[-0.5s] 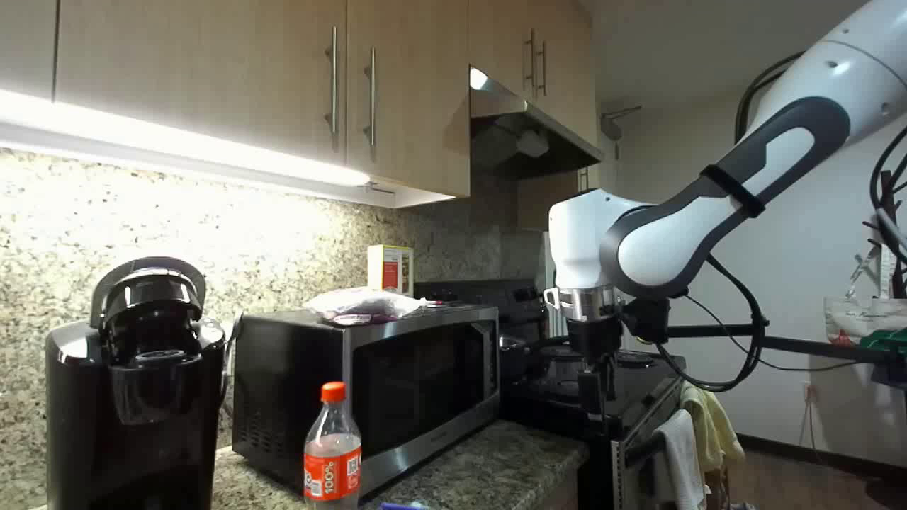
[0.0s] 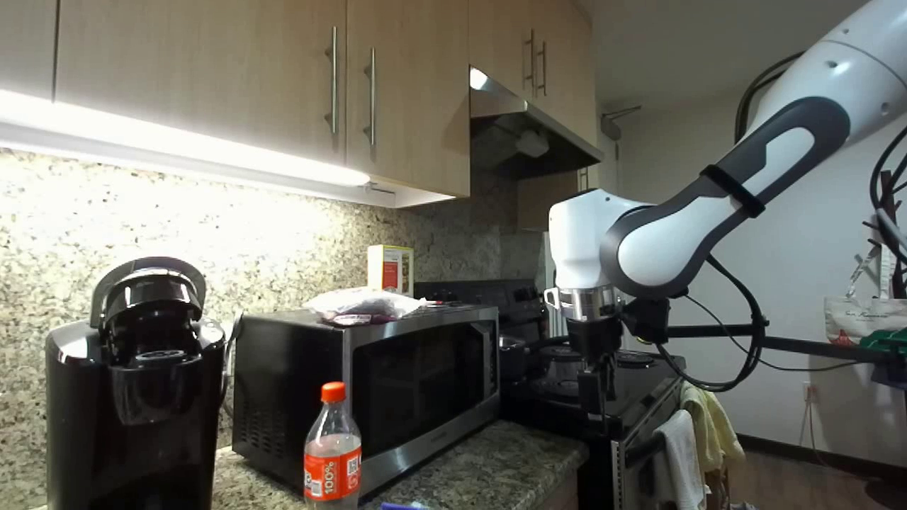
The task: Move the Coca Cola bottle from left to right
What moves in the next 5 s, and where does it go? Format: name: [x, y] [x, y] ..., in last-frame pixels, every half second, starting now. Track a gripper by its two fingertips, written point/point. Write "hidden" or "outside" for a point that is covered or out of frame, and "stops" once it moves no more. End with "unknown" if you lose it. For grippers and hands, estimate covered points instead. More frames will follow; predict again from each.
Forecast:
crinkled plastic food bag: [364, 305] [364, 305] [363, 305] [351, 305] [344, 305] [343, 305] [343, 305] [345, 305] stops
gripper: [610, 400]/[600, 431] [567, 373]/[556, 401] [481, 368]/[469, 396] [430, 364]/[414, 394] [402, 378]/[385, 410] [374, 384]/[358, 417] [353, 387]/[340, 418] [341, 400]/[336, 418] [340, 402]/[334, 423] [337, 404]/[333, 417] [338, 399]/[334, 411]

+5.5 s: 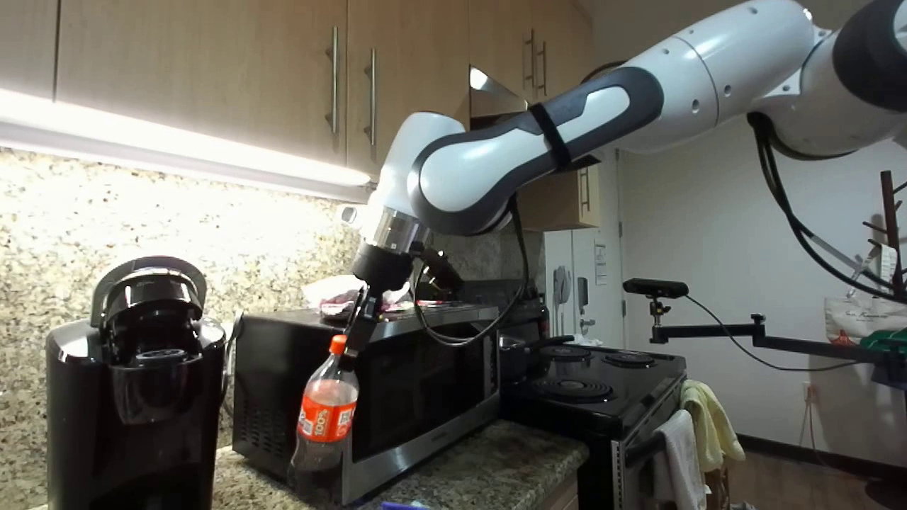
Coca-Cola bottle with red cap: [326, 418] [370, 418] [417, 405] [474, 397] [502, 398] [530, 394] [550, 391] [545, 393] stops
gripper: [346, 360]/[344, 372] [382, 353]/[386, 362] [425, 343]/[426, 351] [480, 343]/[477, 350] [509, 350]/[504, 355] [545, 352]/[538, 357] [557, 346]/[550, 350] [555, 356]/[546, 360] [553, 356]/[543, 360] [551, 341]/[531, 350] [540, 319]/[517, 331]

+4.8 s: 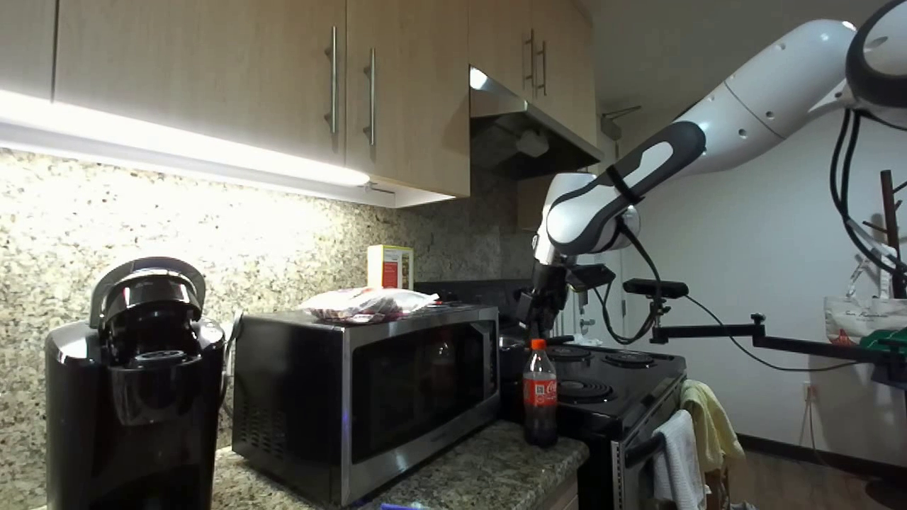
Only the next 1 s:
gripper: [546, 329]/[524, 338] [519, 319]/[498, 334] [479, 357]/[454, 372]

